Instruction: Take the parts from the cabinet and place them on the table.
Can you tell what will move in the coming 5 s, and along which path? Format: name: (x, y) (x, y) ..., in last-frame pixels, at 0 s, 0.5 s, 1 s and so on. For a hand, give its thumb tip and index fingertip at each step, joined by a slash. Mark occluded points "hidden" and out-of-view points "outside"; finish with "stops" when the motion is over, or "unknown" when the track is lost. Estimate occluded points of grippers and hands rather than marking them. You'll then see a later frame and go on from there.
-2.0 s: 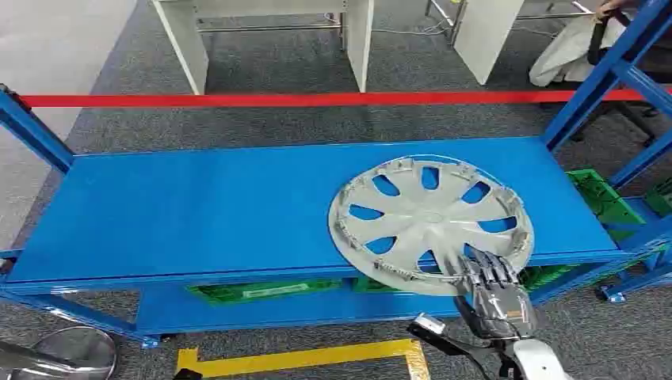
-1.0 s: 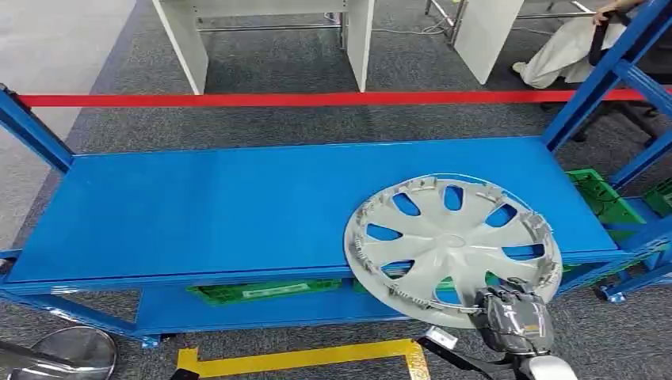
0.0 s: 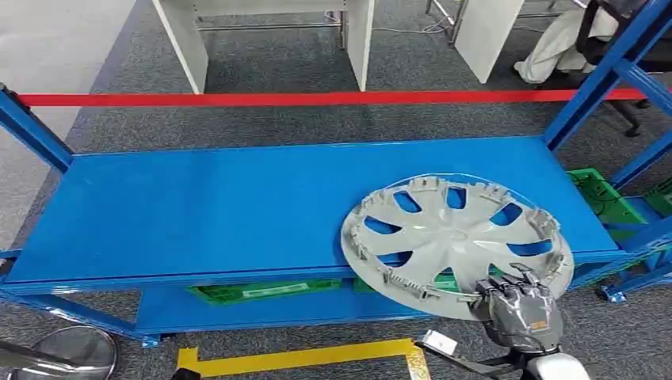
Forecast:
gray plastic hubcap: (457, 248) (478, 195) (500, 176) (484, 180) (433, 202) (407, 226) (408, 234) (404, 236) (398, 234) (390, 233) (368, 233)
right robot hand: (477, 293)/(480, 283) (504, 284)/(501, 276) (542, 282)/(542, 272) (521, 285)/(519, 274) (487, 304)/(482, 291) (464, 321)/(458, 306) (450, 319)/(448, 302) (439, 321)/(443, 301) (430, 320)/(438, 300) (424, 317)/(432, 296) (410, 315)/(417, 292)

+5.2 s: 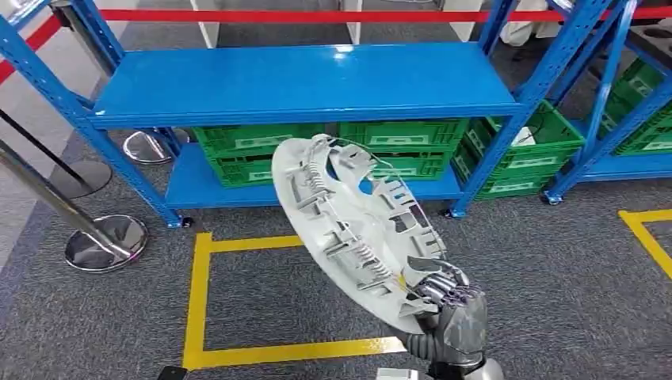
gray plastic hubcap: (359, 233) (354, 237) (347, 242) (341, 248) (338, 255) (334, 256) (327, 256) (320, 257) (312, 257) (311, 260) (315, 266)
right robot hand: (404, 314)/(412, 290) (401, 316)/(408, 290) (395, 318)/(401, 294) (390, 321)/(395, 298) (389, 327)/(393, 303) (387, 326)/(391, 303) (383, 325)/(385, 302) (376, 324)/(377, 302) (370, 323)/(369, 301) (369, 324)/(367, 304) (373, 328)/(370, 308)

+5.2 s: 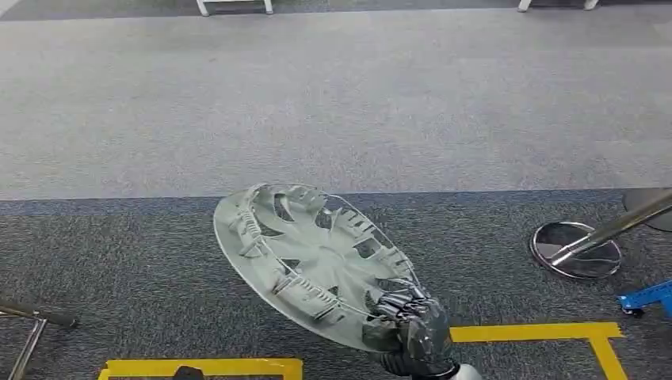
gray plastic hubcap: (317, 268) (318, 267) (311, 267) (305, 264) (305, 263) (301, 266) (304, 266) (299, 261) (293, 253) (284, 251) (281, 249)
right robot hand: (374, 330)/(371, 310) (374, 331)/(371, 311) (369, 330)/(363, 312) (362, 325)/(356, 308) (361, 324)/(356, 308) (359, 327)/(353, 310) (362, 328)/(357, 312) (360, 326)/(355, 309) (357, 320)/(352, 303) (354, 317)/(348, 300) (352, 316)/(347, 298)

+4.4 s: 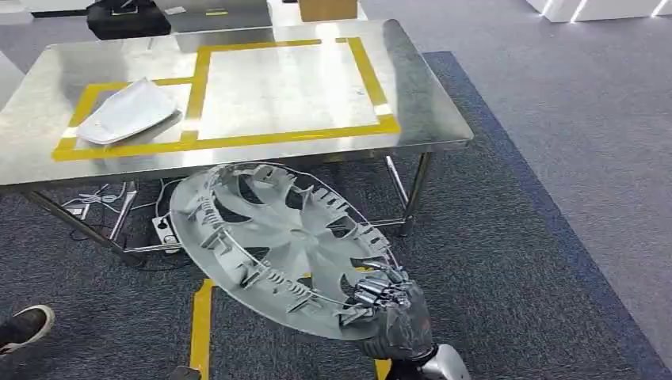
gray plastic hubcap: (285, 251) (282, 249) (279, 249) (278, 249) (304, 210) (328, 154) (275, 139) (341, 139) (407, 140) (409, 145) (364, 159)
right robot hand: (354, 317)/(349, 300) (352, 316)/(347, 299) (350, 316)/(345, 298) (351, 318)/(347, 301) (377, 303)/(377, 284) (398, 268)/(401, 248) (328, 206)/(324, 189) (380, 185)/(380, 170) (433, 165)/(435, 151) (422, 181)/(427, 147) (381, 198)/(390, 151)

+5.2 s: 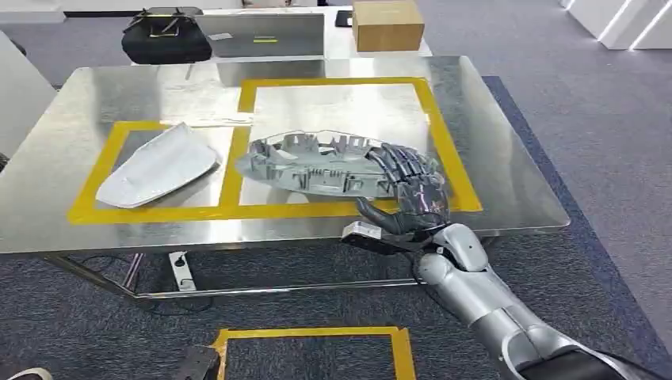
gray plastic hubcap: (336, 167) (326, 171) (337, 152) (326, 135) (341, 117) (332, 103) (353, 93) (408, 93) (489, 101) (570, 109) hidden
right robot hand: (358, 200)/(369, 152) (326, 200)/(342, 146) (335, 211)/(358, 161) (433, 234)/(469, 193) (484, 266)/(509, 239) (479, 339)/(506, 338) outside outside outside outside outside

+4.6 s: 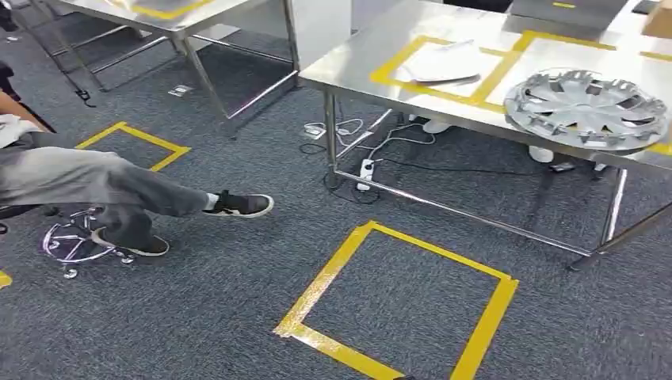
human hand on the left: outside outside outside (208, 147)/(201, 150) (278, 139)/(271, 142) (344, 136)/(337, 140) (414, 143)/(406, 146) (481, 162)/(473, 164) (548, 181)/(539, 182) (615, 205)/(607, 206) (670, 230)/(663, 231)

